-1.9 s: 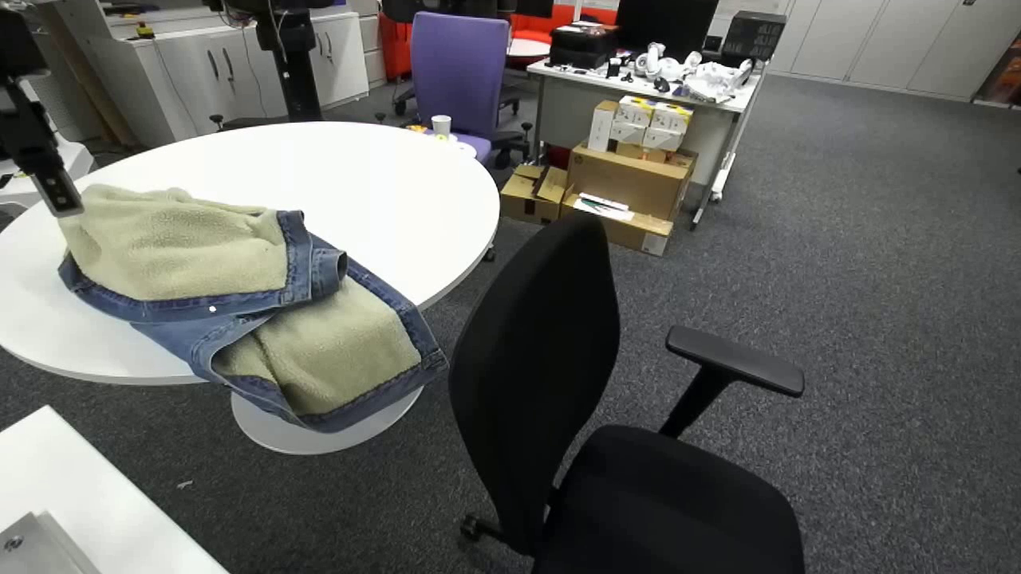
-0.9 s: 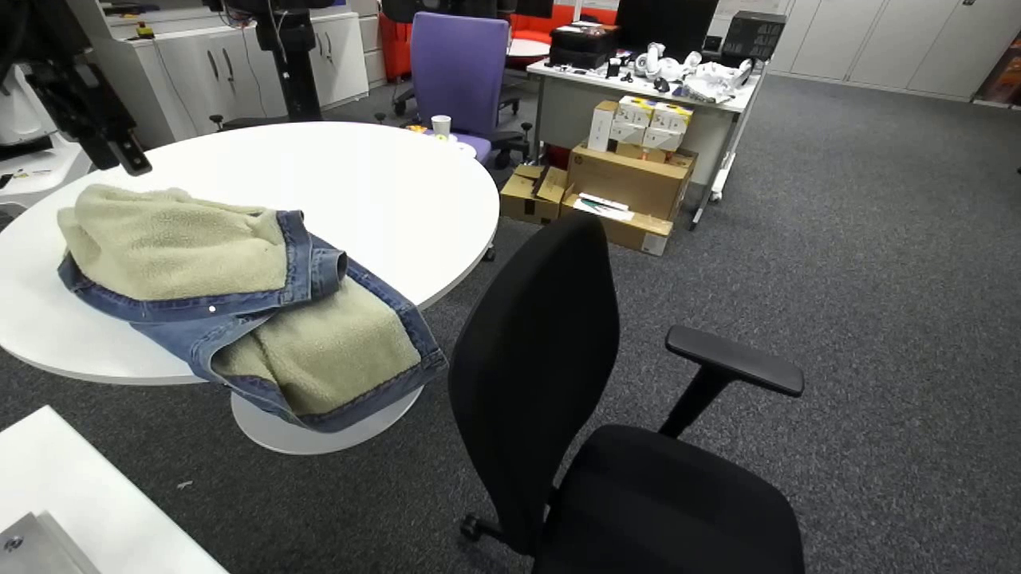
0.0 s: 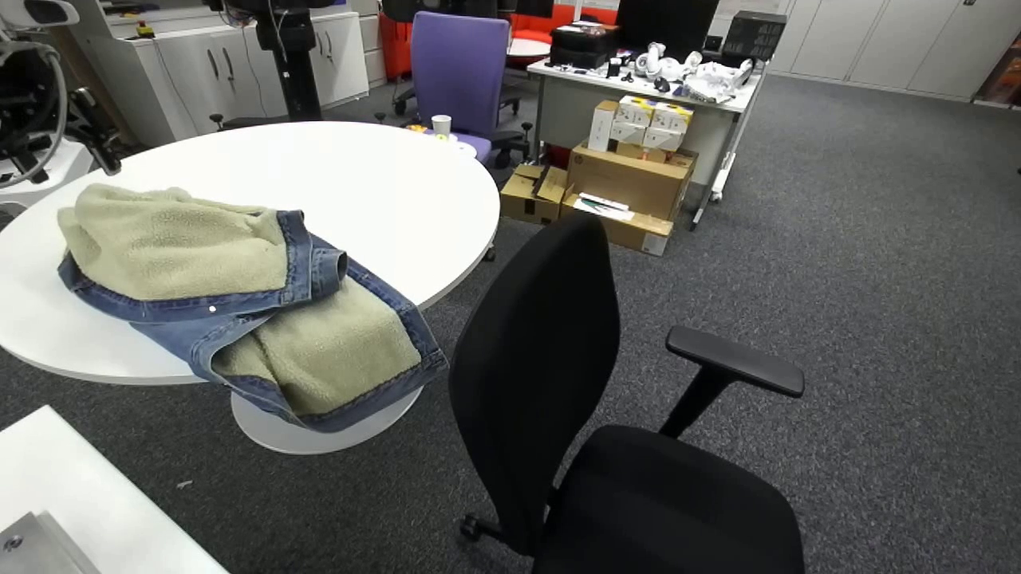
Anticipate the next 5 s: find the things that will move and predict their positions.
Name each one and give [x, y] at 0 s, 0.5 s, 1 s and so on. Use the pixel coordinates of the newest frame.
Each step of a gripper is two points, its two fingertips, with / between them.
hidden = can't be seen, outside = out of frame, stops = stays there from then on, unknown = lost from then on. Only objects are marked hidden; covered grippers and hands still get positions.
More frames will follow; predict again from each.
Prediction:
fleece-lined denim jacket: [247, 300] [247, 300] [247, 300] [247, 300] [247, 300] [247, 300] [247, 300] [247, 300] [249, 300] [261, 301] [273, 302]
robot gripper: [113, 172]/[85, 156] [115, 172]/[83, 156] [57, 144]/[25, 138] [27, 164]/[7, 155] [14, 177]/[1, 164] [14, 169]/[38, 147] [41, 170]/[93, 132] [65, 196]/[110, 154] [74, 222]/[115, 185] [114, 210]/[142, 185] [155, 199]/[169, 185]

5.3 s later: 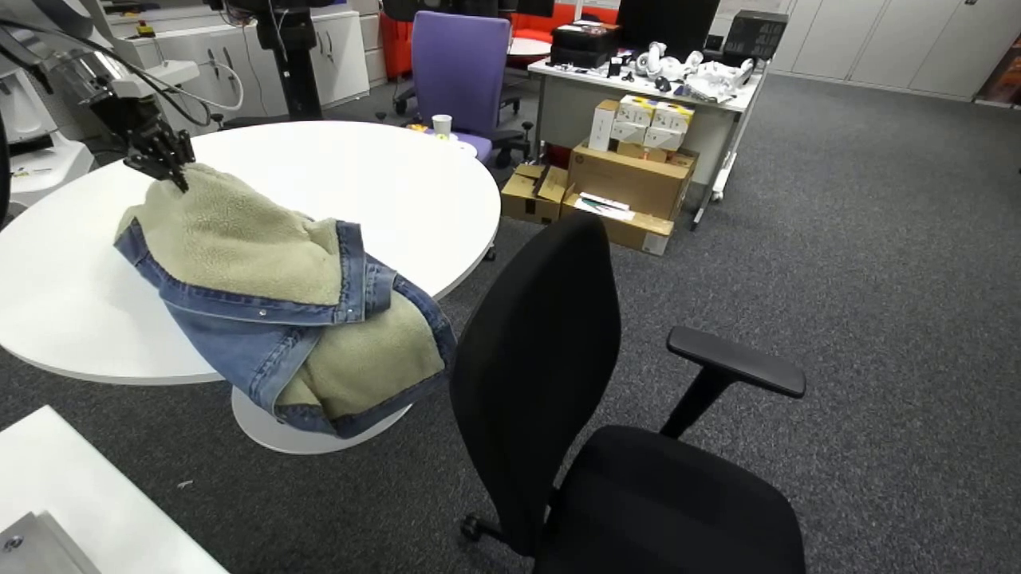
fleece-lined denim jacket: [281, 303] [283, 307] [286, 311] [276, 313] [267, 315] stops
robot gripper: [182, 191]/[187, 185] [159, 210]/[164, 204] [136, 230]/[140, 223] [108, 244]/[123, 231] [80, 259]/[106, 238] [62, 235]/[106, 214] [51, 185]/[118, 169] [79, 186]/[141, 177] [87, 187]/[147, 180] [110, 197]/[164, 193] [128, 210]/[175, 209]

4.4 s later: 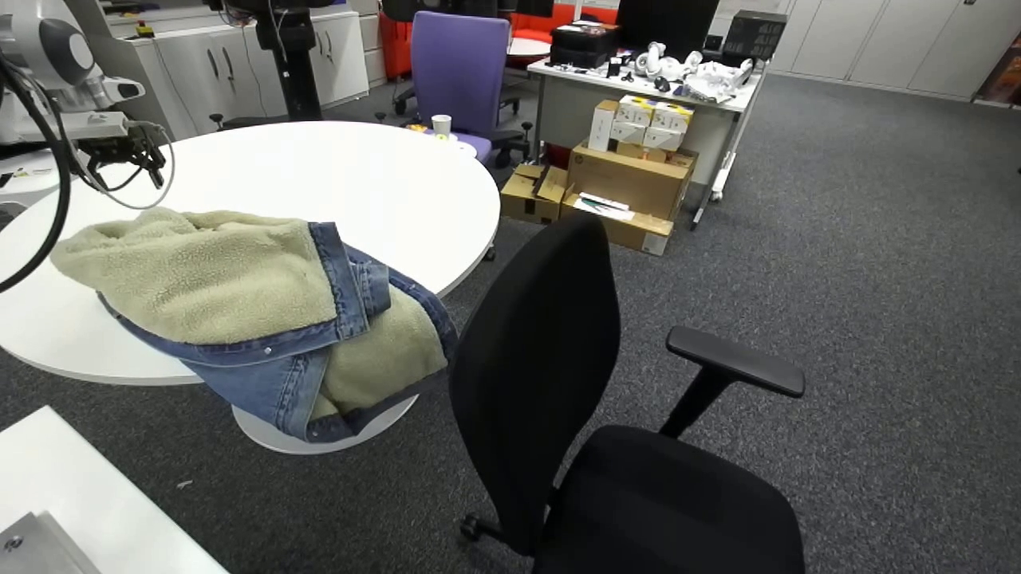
robot gripper: [105, 193]/[161, 188] [128, 211]/[175, 209] [131, 203]/[174, 210] [142, 200]/[179, 209] [153, 198]/[185, 207] [165, 207]/[188, 215] [181, 219]/[196, 225] [183, 221]/[194, 225] [185, 222]/[193, 224] [183, 221]/[190, 222] [172, 217]/[180, 217]

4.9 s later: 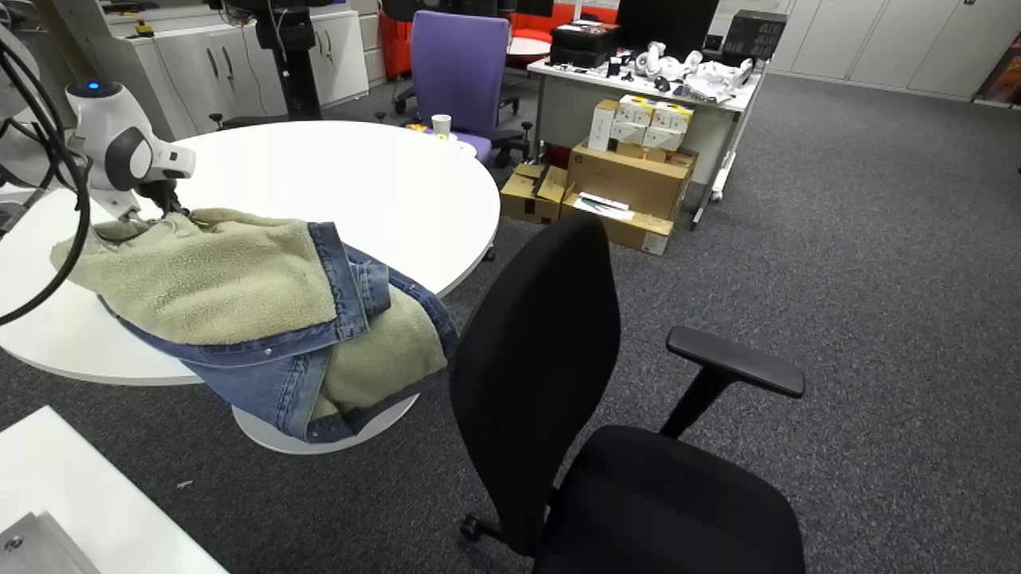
fleece-lined denim jacket: [263, 314] [254, 310] [245, 305] [237, 292] [230, 275] [213, 262] [227, 275] [241, 287] [241, 288] [241, 288] [242, 273]
robot gripper: [179, 220]/[187, 220] [154, 210]/[163, 209] [129, 201]/[139, 198] [122, 161]/[131, 158] [123, 117]/[133, 114] [105, 89]/[114, 86] [125, 106]/[133, 102] [144, 123]/[150, 118] [144, 123]/[150, 119] [144, 124]/[150, 119] [187, 91]/[193, 87]

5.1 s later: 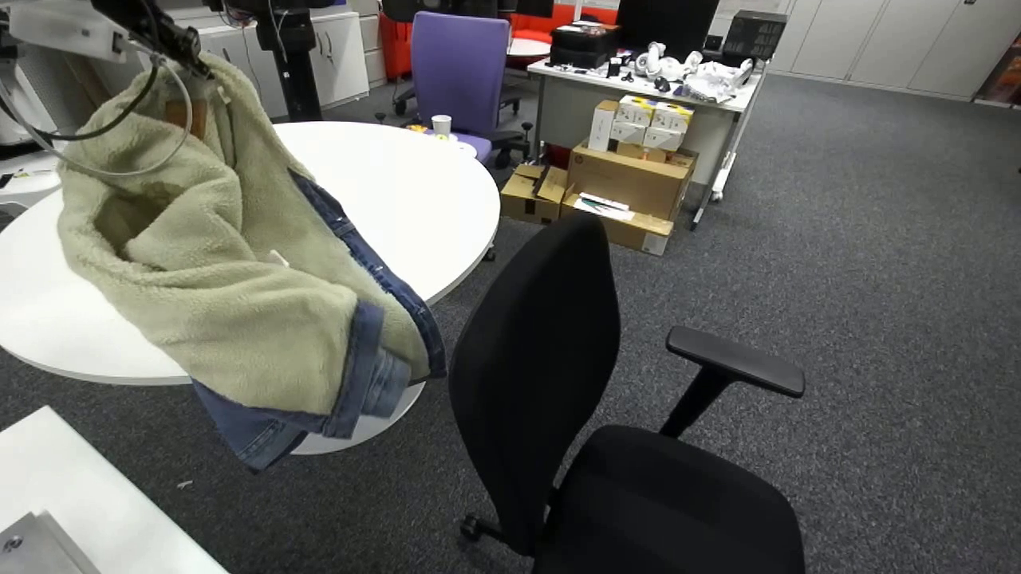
fleece-lined denim jacket: [242, 266] [303, 279] [332, 271] [348, 289] [358, 303] [372, 300] [389, 267] [410, 223] [418, 199] [414, 192] [422, 185]
robot gripper: [204, 78]/[211, 73] [277, 46]/[285, 43] [317, 46]/[325, 43] [330, 85]/[338, 82] [353, 117]/[361, 114] [380, 118]/[388, 115] [395, 60]/[403, 57] [410, 13]/[418, 10] outside outside outside

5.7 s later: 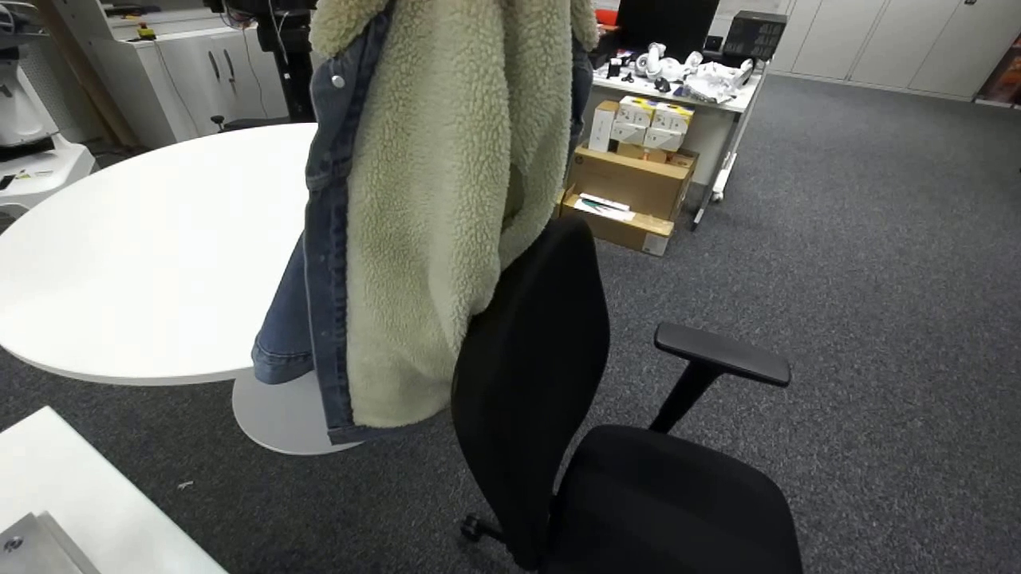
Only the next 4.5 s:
fleece-lined denim jacket: [432, 175] [456, 265] [472, 341] [461, 377] [451, 390] [451, 367] [460, 345] [479, 343] [487, 356] [474, 360]
black office chair: [603, 424] [601, 425] [599, 426] [598, 427] [599, 427] [604, 423] [614, 417] [625, 413] [631, 411] [633, 411]
robot gripper: outside outside [686, 206]/[681, 199] [638, 313]/[636, 304] [578, 369]/[576, 360] [576, 320]/[575, 311] [572, 251]/[573, 244] [544, 209]/[549, 204] [493, 226]/[498, 222] [485, 222]/[490, 217]

